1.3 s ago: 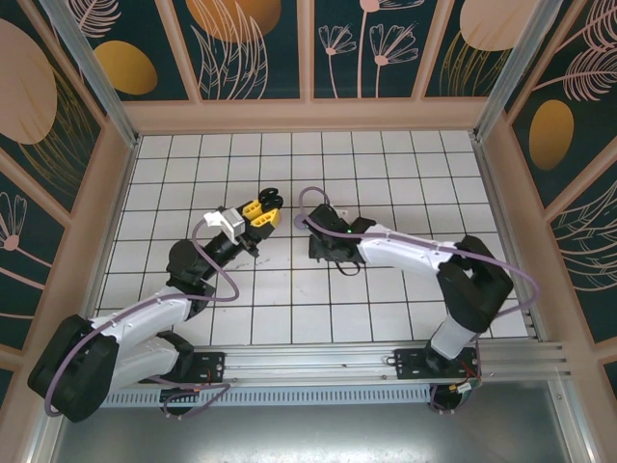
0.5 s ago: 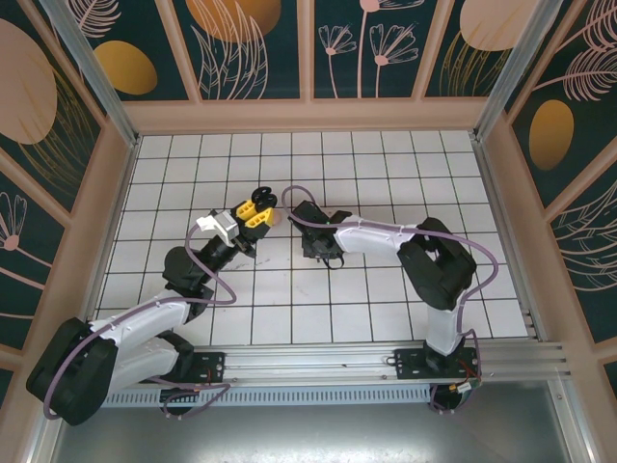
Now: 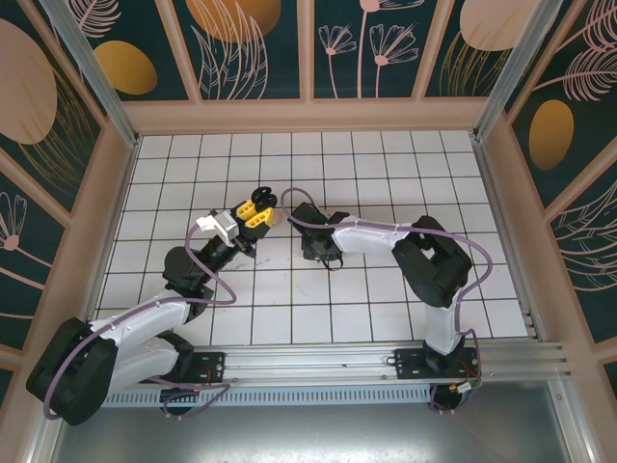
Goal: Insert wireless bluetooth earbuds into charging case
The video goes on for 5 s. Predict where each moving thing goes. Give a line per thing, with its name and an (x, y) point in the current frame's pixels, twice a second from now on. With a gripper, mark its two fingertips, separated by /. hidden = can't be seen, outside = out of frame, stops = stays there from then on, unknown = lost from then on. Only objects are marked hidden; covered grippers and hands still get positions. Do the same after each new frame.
black charging case: (264, 199) (264, 199) (265, 199) (266, 200) (272, 204) (276, 206) stops
robot's left gripper: (265, 202)/(270, 207) (265, 202)/(270, 207) (265, 202)/(270, 207) (266, 202)/(271, 208) (273, 207)/(277, 213) (278, 211)/(282, 216) stops
robot's right gripper: (312, 250)/(323, 249) (314, 251)/(322, 251) (316, 250)/(321, 250) (318, 226)/(322, 227) (324, 185)/(329, 185) (293, 185)/(297, 184) (285, 188)/(290, 187) (283, 188)/(288, 187) (282, 193)/(285, 192) (280, 195)/(283, 194) (279, 198)/(284, 197)

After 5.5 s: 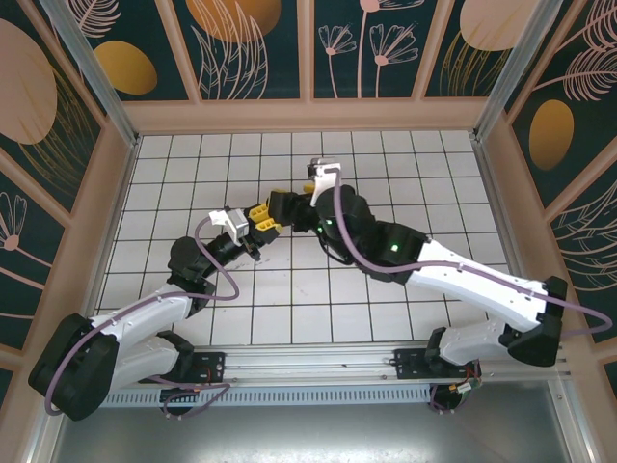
black charging case: (276, 205) (284, 210) (294, 216) (300, 218) (293, 218) (277, 223) (274, 240) (272, 245) stops
black earbud: hidden (287, 212) (297, 218) (303, 222) hidden hidden hidden hidden hidden hidden hidden
robot's left gripper: (279, 208)/(283, 214) (285, 214)/(288, 220) (297, 223)/(299, 230) (300, 223)/(302, 229) (298, 212)/(301, 218) (278, 221)/(283, 224) (273, 245)/(278, 246) (271, 250)/(275, 249) (262, 246)/(274, 245) (248, 228)/(265, 227) (235, 189)/(265, 190)
robot's right gripper: (275, 190)/(304, 185) (306, 175)/(315, 174) (297, 182)/(299, 181) (300, 201)/(300, 201) (320, 203)/(326, 202) (330, 234)/(351, 233) (334, 239)/(355, 237) (336, 237)/(357, 236) (332, 239)/(353, 236) (328, 231)/(350, 229) (313, 227)/(336, 226)

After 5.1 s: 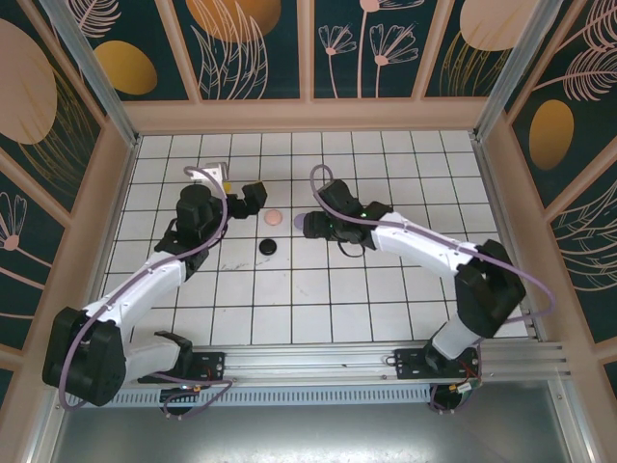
robot's left gripper: (231, 184)/(260, 181) (218, 174)/(247, 163) (213, 174)/(242, 164) (202, 181)/(233, 169) (201, 182)/(231, 169) (205, 182)/(236, 171) (205, 181)/(236, 171) (205, 181)/(236, 171) (216, 178)/(246, 171) (246, 184)/(268, 187) (282, 205)/(298, 212)
robot's right gripper: (309, 225)/(332, 225) (299, 210)/(322, 214) (295, 213)/(316, 212) (287, 214)/(307, 212) (288, 220)/(309, 219) (286, 214)/(307, 207) (290, 225)/(309, 216) (291, 225)/(307, 217) (295, 225)/(308, 220) (323, 185)/(337, 188) (329, 177)/(339, 187)

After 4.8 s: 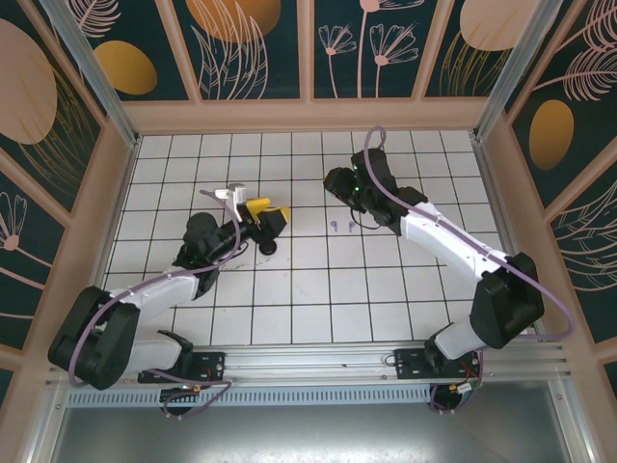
purple charging case: hidden hidden hidden (315, 188) (313, 189) (311, 190) (311, 191) (317, 204) (321, 221) stops
robot's left gripper: (270, 200)/(288, 207) (288, 204)/(303, 209) (300, 193)/(311, 197) (303, 191)/(314, 195) (307, 188)/(314, 191) (310, 189)/(313, 190) (310, 190)/(313, 191) (317, 206)/(319, 208) (321, 226)/(323, 228) stops
robot's right gripper: (329, 179)/(341, 186) (319, 177)/(329, 188) (314, 177)/(323, 188) (309, 178)/(319, 188) (303, 178)/(313, 189) (304, 178)/(314, 188) (317, 162)/(332, 179) (343, 199)/(364, 202) (327, 230)/(345, 223) (327, 224)/(344, 219) (340, 222)/(355, 218)

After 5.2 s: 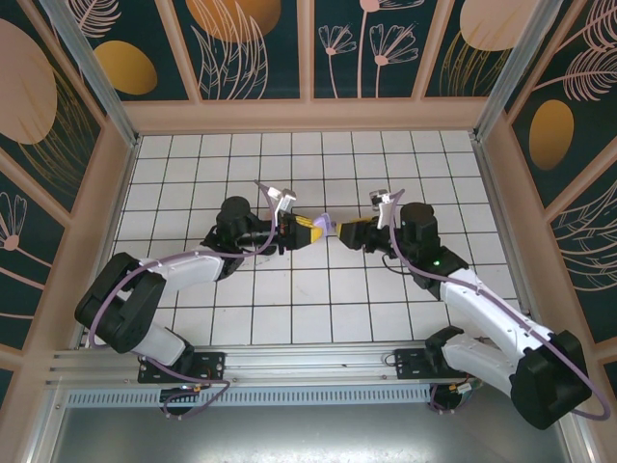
purple charging case: (322, 226) (323, 226) (323, 226) (323, 225) (327, 215) (326, 205) (316, 207) (314, 209) (311, 211) stops
robot's left gripper: (321, 228)/(322, 231) (323, 229)/(324, 231) (323, 228)/(324, 231) (323, 228)/(324, 231) (318, 220)/(324, 230) (306, 194)/(318, 210) (303, 204)/(314, 221) (307, 209)/(315, 225) (310, 215)/(315, 226) stops
robot's right gripper: (337, 226)/(349, 221) (332, 230)/(340, 226) (330, 227)/(337, 224) (330, 224)/(330, 224) (336, 213)/(336, 213) (340, 196)/(340, 196) (329, 206)/(329, 206) (321, 208)/(321, 208) (320, 208)/(320, 207) (319, 207)/(320, 206) (323, 203)/(337, 190)

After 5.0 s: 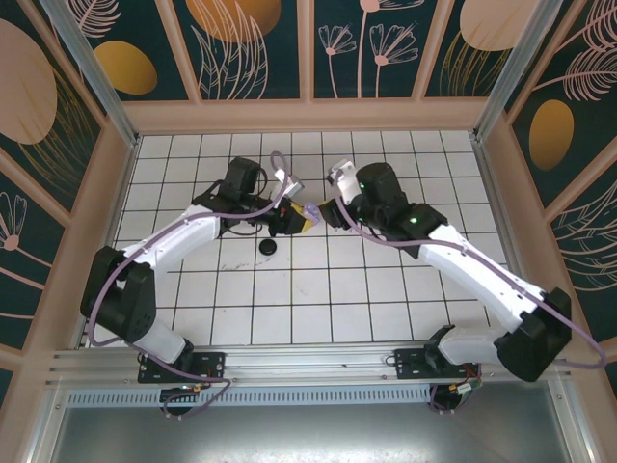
purple charging case: (310, 213) (296, 205) (281, 185) (282, 183) (282, 180) (280, 180) (280, 183) stops
robot's left gripper: (309, 218)/(311, 222) (296, 210)/(299, 213) (282, 191)/(286, 193) (280, 187)/(284, 189) (286, 185)/(290, 187) (283, 184)/(287, 187) (282, 187)/(286, 190) stops
robot's right gripper: (323, 203)/(338, 190) (343, 236)/(361, 228) (342, 230)/(361, 226) (337, 210)/(357, 209) (334, 209)/(354, 208) (333, 207)/(352, 206) (329, 217)/(344, 215) (328, 222)/(340, 219) stops

